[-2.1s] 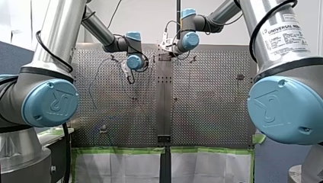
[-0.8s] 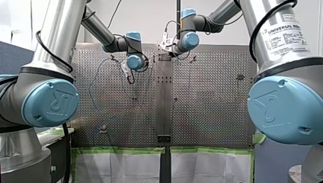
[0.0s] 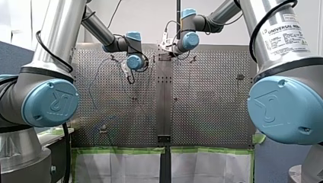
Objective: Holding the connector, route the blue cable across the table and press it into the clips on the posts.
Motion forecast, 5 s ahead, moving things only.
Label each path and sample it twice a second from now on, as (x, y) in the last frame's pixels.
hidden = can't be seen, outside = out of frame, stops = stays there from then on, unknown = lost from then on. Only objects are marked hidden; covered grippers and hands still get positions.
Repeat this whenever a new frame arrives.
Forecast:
blue cable: (114, 95) (114, 95) (114, 95) (114, 95) (115, 93) (117, 92) (118, 91) stops

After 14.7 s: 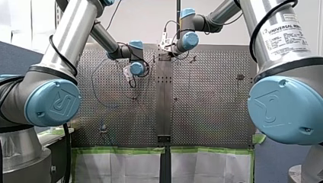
robot's left gripper: (145, 66) (145, 66) (145, 66) (145, 66) (145, 66) (145, 65) (145, 65) (145, 65) (143, 72) (142, 66) (144, 70)
robot's right gripper: (170, 54) (170, 54) (170, 53) (170, 54) (170, 53) (170, 54) (170, 53) (168, 56) (168, 56) (172, 44) (174, 48)

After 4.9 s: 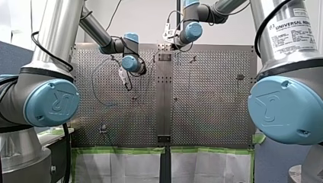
robot's left gripper: (144, 69) (146, 72) (152, 69) (150, 67) (148, 64) (157, 53) (161, 54) (165, 53) (167, 58) stops
robot's right gripper: (173, 46) (178, 52) (182, 54) stops

